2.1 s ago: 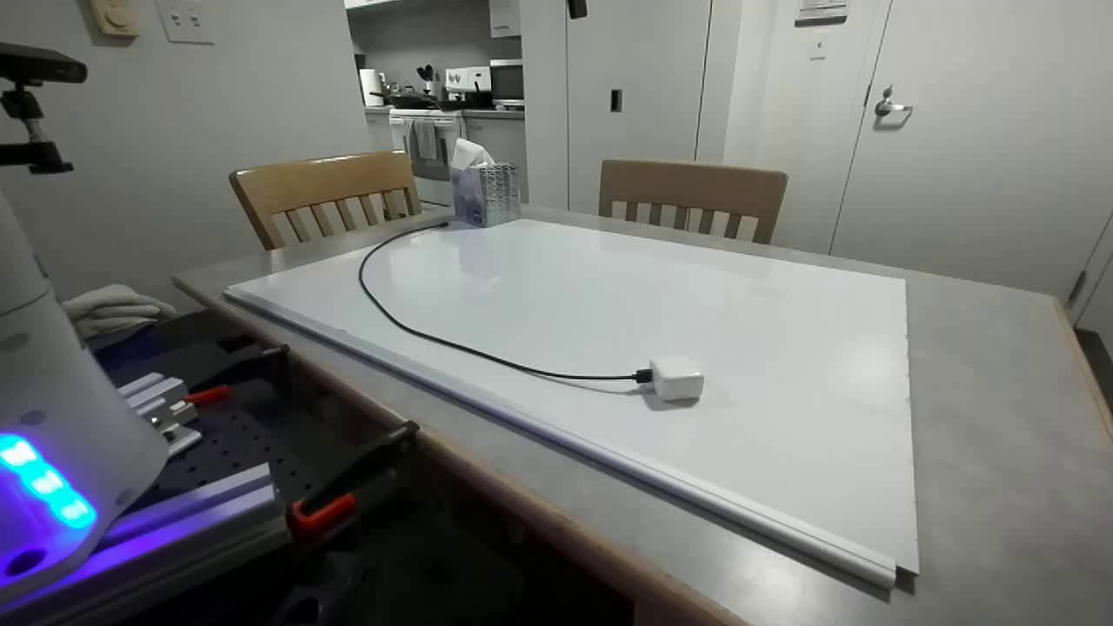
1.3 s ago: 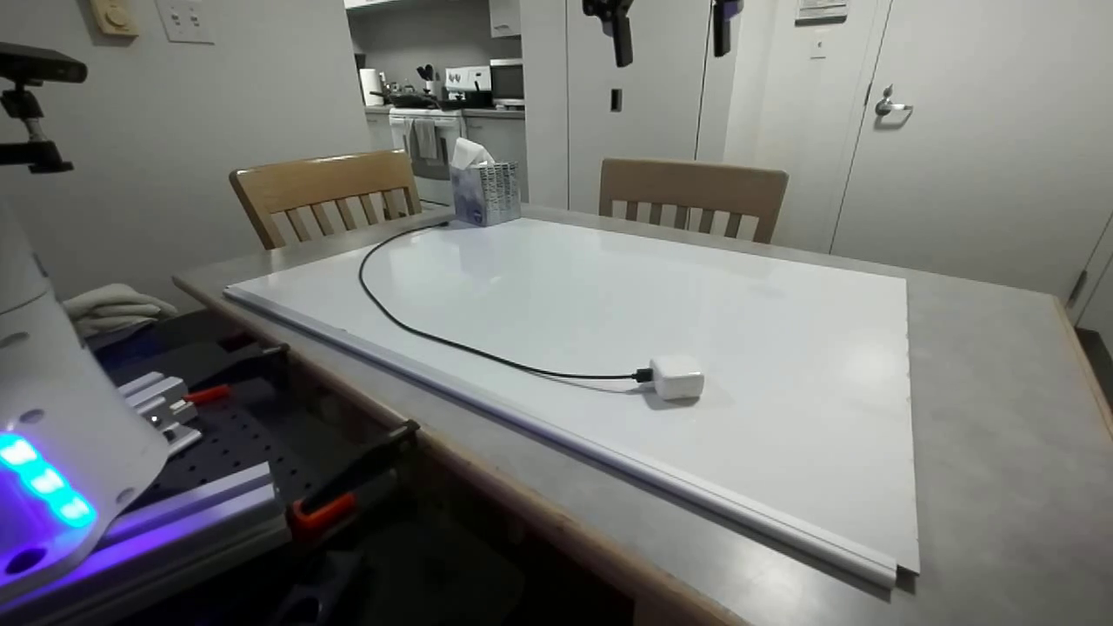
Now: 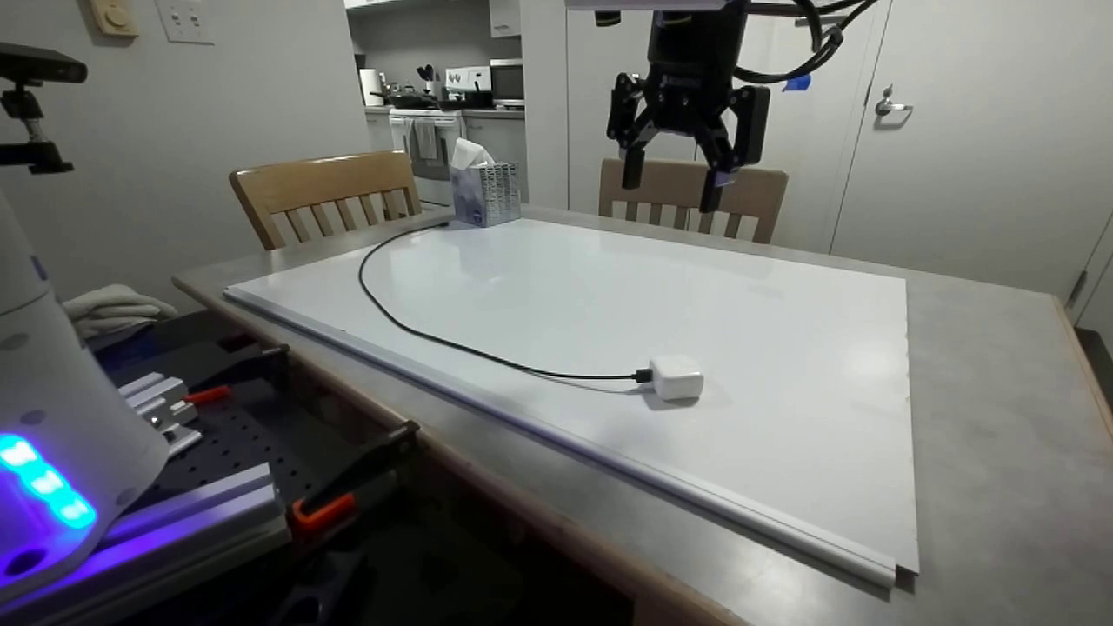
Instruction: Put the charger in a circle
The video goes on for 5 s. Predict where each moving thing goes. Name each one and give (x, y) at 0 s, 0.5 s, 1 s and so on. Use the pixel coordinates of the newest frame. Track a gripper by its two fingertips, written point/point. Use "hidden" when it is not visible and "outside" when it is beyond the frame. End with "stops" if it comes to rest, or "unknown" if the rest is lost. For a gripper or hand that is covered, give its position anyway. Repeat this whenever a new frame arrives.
gripper: (709, 210)/(636, 191) (678, 242)/(614, 224) (689, 264)/(630, 247) (713, 262)/(654, 245) (692, 299)/(655, 264) (683, 316)/(652, 272) (676, 331)/(635, 281) (670, 412)/(621, 360) (693, 371)/(646, 333) (701, 375)/(660, 333) (702, 375)/(667, 328)

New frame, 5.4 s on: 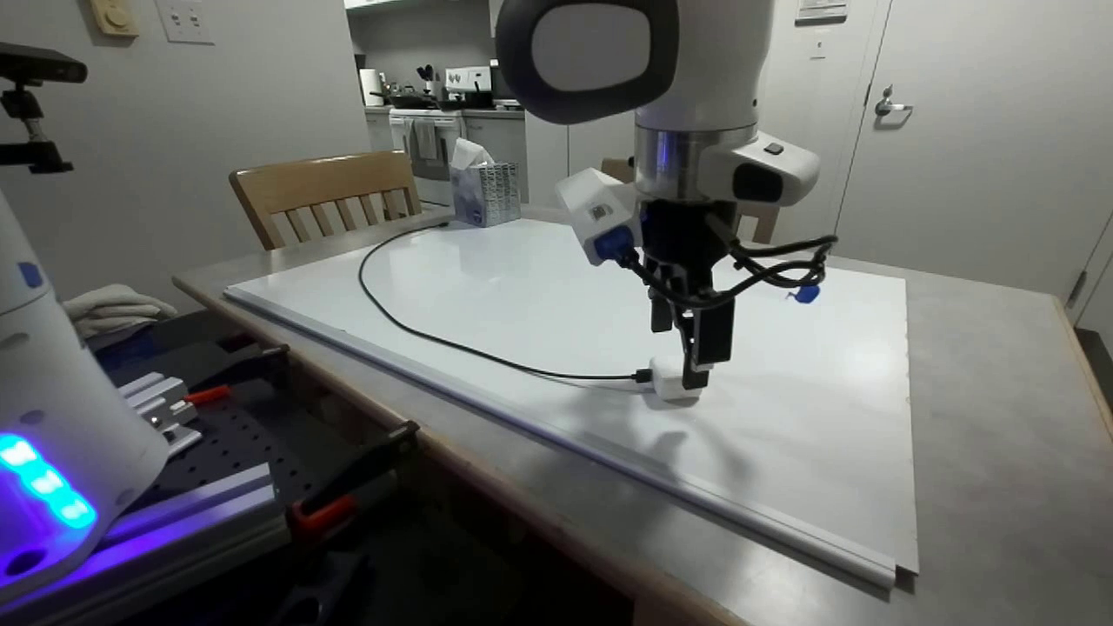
white charger block: (676, 379) (676, 379) (673, 376) (682, 364) (708, 346) (723, 344) (736, 337) (769, 295) (771, 303) (762, 290) (746, 248)
black charging cable: (419, 332) (419, 332) (419, 332) (428, 334) (454, 338) (467, 341) (476, 343) (515, 341) (533, 338) (550, 339) (566, 336)
gripper: (697, 381)/(663, 332) (689, 399)/(656, 351) (676, 390)/(656, 364) (693, 377)/(662, 357) (733, 355)/(692, 343) (743, 352)/(700, 342) (756, 345)/(711, 338) (794, 286)/(751, 290) (781, 312)/(749, 322) (783, 281)/(758, 295) (760, 243)/(744, 256)

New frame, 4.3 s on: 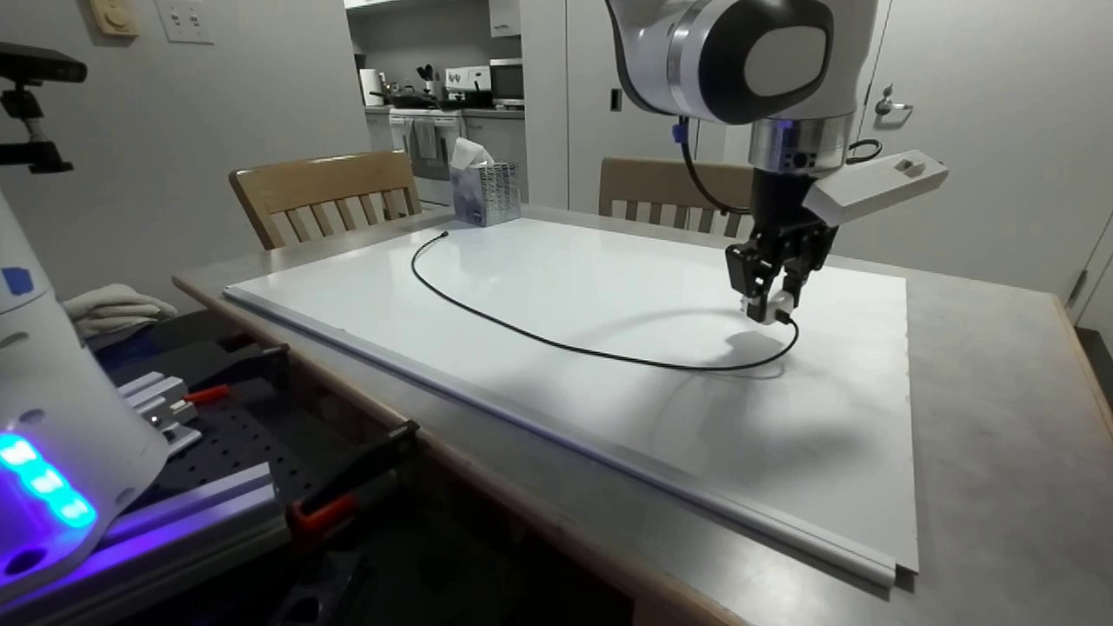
white charger block: (767, 308) (751, 256) (738, 238) (705, 216) (653, 210) (624, 208) (610, 209) (599, 212) (572, 221) (554, 222) (532, 233)
black charging cable: (543, 339) (564, 337) (569, 332) (562, 323) (547, 318) (537, 316) (532, 315) (529, 313) (522, 309) stops
gripper: (786, 300)/(759, 314) (768, 252)/(749, 265) (758, 241)/(743, 253) (715, 211)/(706, 223) (664, 210)/(662, 222) (646, 209)/(647, 220) (609, 208)/(612, 218) (601, 211)/(608, 220) (573, 220)/(584, 227) (557, 223)/(570, 228) (515, 228)/(531, 231)

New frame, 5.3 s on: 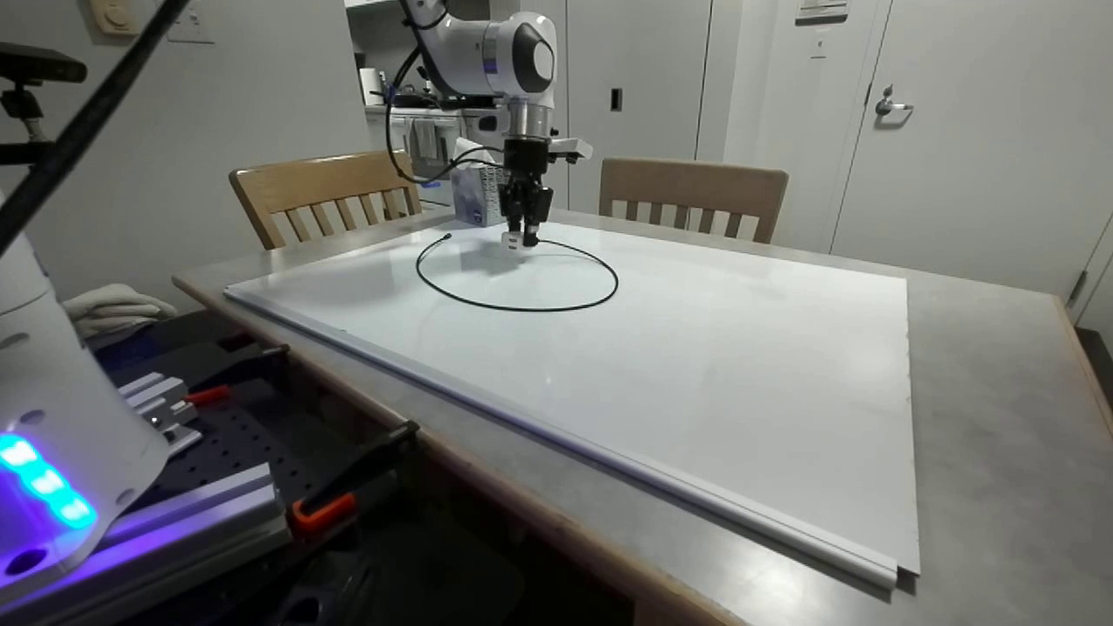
gripper: (516, 241)/(530, 245) (509, 244)/(521, 248) (506, 226)/(525, 232) (497, 213)/(508, 212) (476, 212)/(475, 202) (473, 209)/(464, 198) (444, 191)/(421, 158) (445, 194)/(409, 157) (440, 192)/(401, 152) (425, 187)/(383, 153) (433, 194)/(390, 165)

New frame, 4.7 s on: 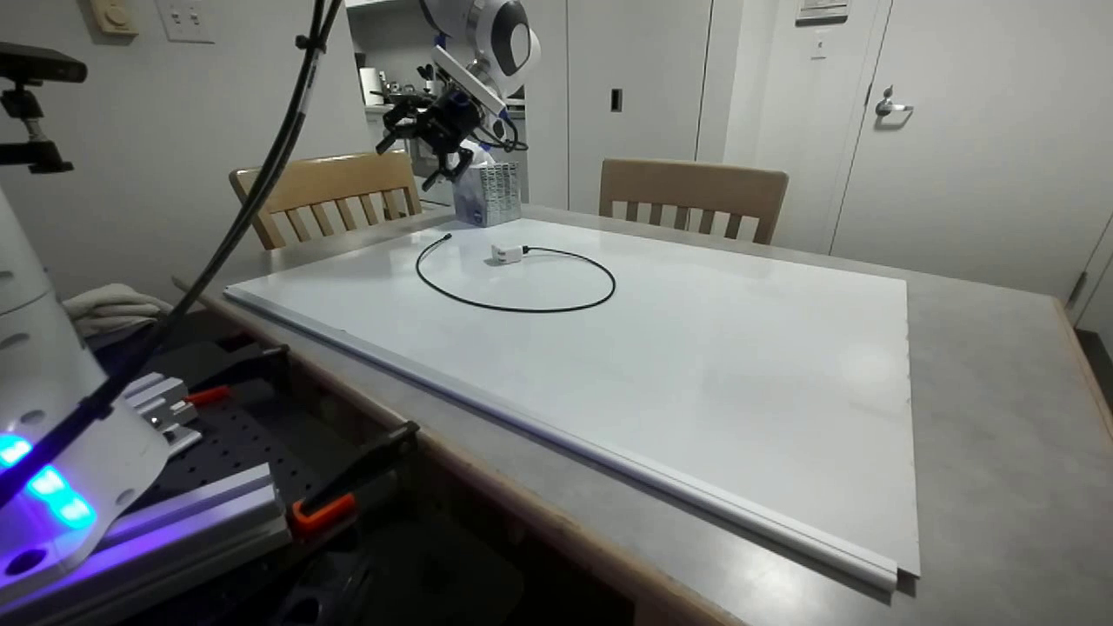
gripper: (425, 190)/(383, 156) (444, 199)/(399, 177) (475, 206)/(431, 197) (456, 202)/(414, 194) (452, 205)/(409, 197) (451, 208)/(409, 204) (448, 217)/(410, 218) (434, 226)/(397, 228) (434, 228)/(397, 229) (453, 226)/(417, 229) (459, 240)/(425, 238)

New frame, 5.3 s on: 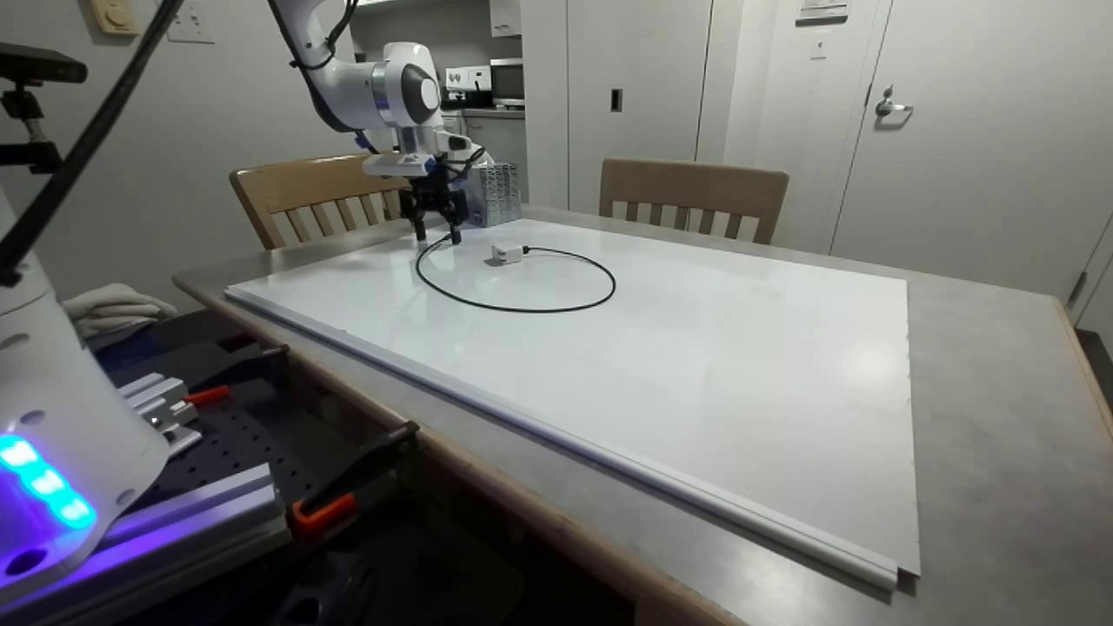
gripper: (457, 240)/(425, 238) (440, 239)/(425, 237) (435, 238)/(432, 238) (443, 241)/(441, 240) (451, 244)/(449, 244) (467, 241)/(465, 241) (514, 236)/(512, 235) (522, 236)/(522, 235) (533, 236)/(533, 235) (535, 236)/(535, 235) (546, 237)/(548, 236)

